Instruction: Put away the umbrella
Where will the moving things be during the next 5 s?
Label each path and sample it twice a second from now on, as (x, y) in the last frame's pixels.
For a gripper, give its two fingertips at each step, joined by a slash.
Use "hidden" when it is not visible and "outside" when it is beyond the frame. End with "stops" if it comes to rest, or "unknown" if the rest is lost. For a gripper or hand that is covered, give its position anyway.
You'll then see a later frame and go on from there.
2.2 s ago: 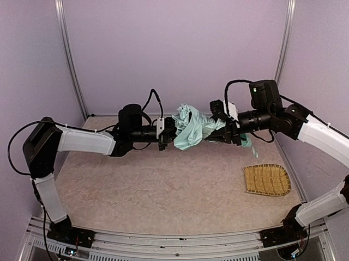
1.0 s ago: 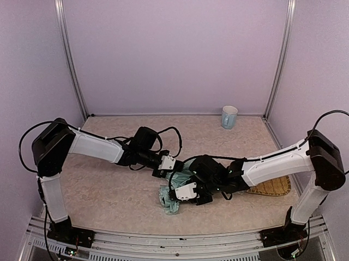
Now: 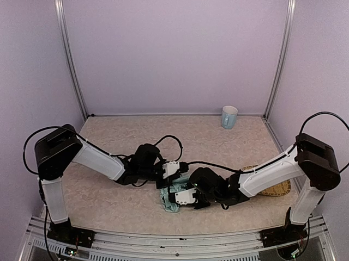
mint green folding umbrella: (188, 192) (188, 190) (187, 187) (184, 186) (182, 188) (182, 190) (191, 186) (199, 184) (199, 181) (198, 187) (196, 188)
robot's left gripper: (180, 176)/(180, 176) (182, 170)/(182, 171) (164, 128)/(171, 140) (161, 175)/(164, 188) (167, 193)/(167, 213) (170, 185)/(171, 203) (179, 186)/(179, 194) (189, 183)/(189, 190) (187, 182)/(187, 187) (184, 188)/(183, 192) (181, 187)/(181, 191)
robot's right gripper: (187, 197)/(187, 189) (189, 196)/(187, 188) (186, 197)/(184, 189) (182, 198)/(181, 190) (179, 201)/(178, 195) (179, 202)/(177, 197) (185, 198)/(185, 191) (201, 183)/(205, 171) (204, 189)/(205, 168) (196, 198)/(195, 176) (192, 195)/(192, 184)

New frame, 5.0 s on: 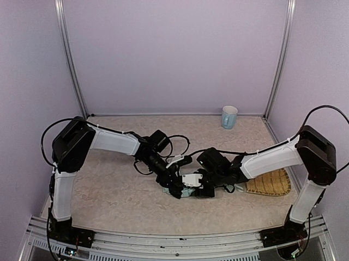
mint green folding umbrella: (196, 188) (190, 185) (188, 182) (186, 184) (187, 186) (190, 185) (194, 181) (196, 178) (196, 178) (196, 180) (194, 182)
robot's left gripper: (180, 186)/(180, 191) (154, 172)/(157, 186) (166, 182)/(166, 202) (175, 175)/(173, 193) (179, 179)/(177, 193) (179, 186)/(179, 190) (182, 183)/(182, 188) (184, 182)/(185, 186) (184, 185)/(185, 188) (183, 190)/(184, 192) (182, 192)/(182, 195)
robot's right gripper: (192, 195)/(192, 184) (190, 193)/(190, 188) (188, 193)/(188, 189) (187, 195)/(187, 192) (190, 193)/(190, 191) (190, 191)/(191, 189) (195, 183)/(199, 177) (204, 170)/(210, 161) (205, 184)/(208, 165) (200, 197)/(195, 174) (195, 192)/(190, 173)

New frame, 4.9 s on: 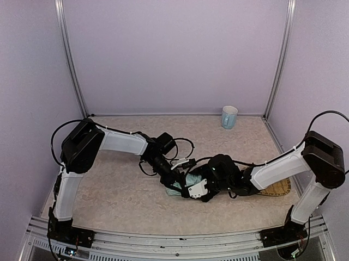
mint green folding umbrella: (195, 182) (191, 185) (188, 186) (186, 184) (186, 185) (186, 185) (188, 186) (191, 182) (184, 173) (179, 163) (185, 139)
robot's left gripper: (182, 192)/(183, 195) (179, 192)/(180, 195) (167, 170)/(168, 188) (165, 173)/(166, 198) (177, 178)/(176, 202) (178, 178)/(177, 198) (178, 185)/(177, 188) (178, 181)/(179, 187) (172, 174)/(174, 179) (166, 165)/(169, 171) (171, 140)/(174, 146)
robot's right gripper: (195, 192)/(190, 172) (191, 188)/(189, 180) (190, 192)/(188, 183) (188, 192)/(187, 185) (187, 193)/(186, 187) (187, 191)/(187, 186) (189, 191)/(189, 186) (196, 187)/(198, 175) (203, 169)/(209, 154) (200, 170)/(204, 162) (188, 151)/(193, 144)

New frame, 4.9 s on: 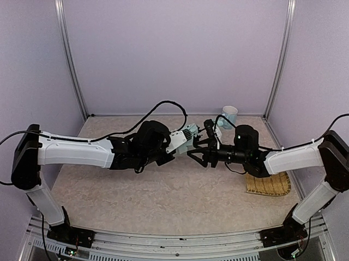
mint green folding umbrella: (184, 139) (187, 136) (188, 137) (187, 137) (187, 137) (187, 136) (183, 133) (177, 129) (180, 123) (178, 119) (188, 119)
robot's left gripper: (170, 140)/(174, 146) (171, 137)/(174, 143) (173, 138)/(176, 144) (171, 138)/(174, 144) (170, 138)/(173, 144) (170, 138)/(173, 144) (170, 138)/(173, 144) (163, 132)/(167, 137) (169, 126)/(172, 130) (168, 125)/(170, 129) (180, 129)/(180, 135)
robot's right gripper: (188, 152)/(194, 145) (182, 149)/(186, 144) (182, 147)/(182, 147) (182, 153)/(184, 151) (182, 150)/(184, 147) (180, 151)/(181, 149) (178, 145)/(178, 145) (179, 143)/(179, 143) (185, 146)/(185, 145) (189, 133)/(189, 133) (195, 129)/(195, 129)

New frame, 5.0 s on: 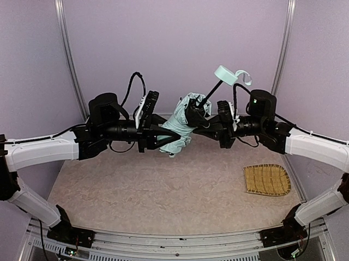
mint green folding umbrella: (188, 119) (194, 117) (200, 115) (203, 125) (191, 126) (173, 126) (180, 171) (183, 186) (183, 187) (179, 179) (175, 95)
robot's left gripper: (180, 129)/(180, 135) (192, 134)/(189, 141) (194, 126)/(193, 132) (198, 137)/(198, 143) (180, 129)/(181, 134) (159, 123)/(162, 127) (170, 174)/(172, 180) (164, 154)/(169, 175) (111, 124)/(130, 129) (88, 120)/(111, 120) (69, 118)/(93, 114)
robot's right gripper: (195, 129)/(195, 129) (200, 129)/(200, 129) (200, 123)/(200, 121) (200, 119)/(202, 111) (205, 132)/(208, 122) (223, 128)/(230, 118) (227, 129)/(234, 118) (197, 148)/(200, 136) (174, 193)/(175, 174) (174, 189)/(174, 182) (152, 106)/(156, 98)

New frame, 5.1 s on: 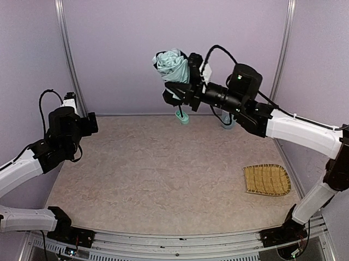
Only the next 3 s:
mint green folding umbrella: (174, 79) (178, 159) (186, 146) (203, 137) (206, 156) stops
robot's left gripper: (69, 118)/(92, 114) (77, 120)/(100, 117) (82, 121)/(106, 120) (87, 121)/(111, 121) (86, 123)/(111, 124) (88, 122)/(111, 124) (74, 132)/(94, 126)
robot's right gripper: (165, 85)/(170, 77) (173, 165)/(176, 159) (172, 139)/(176, 134) (208, 142)/(213, 137) (189, 161)/(204, 148) (212, 127)/(227, 120) (264, 130)/(281, 134)

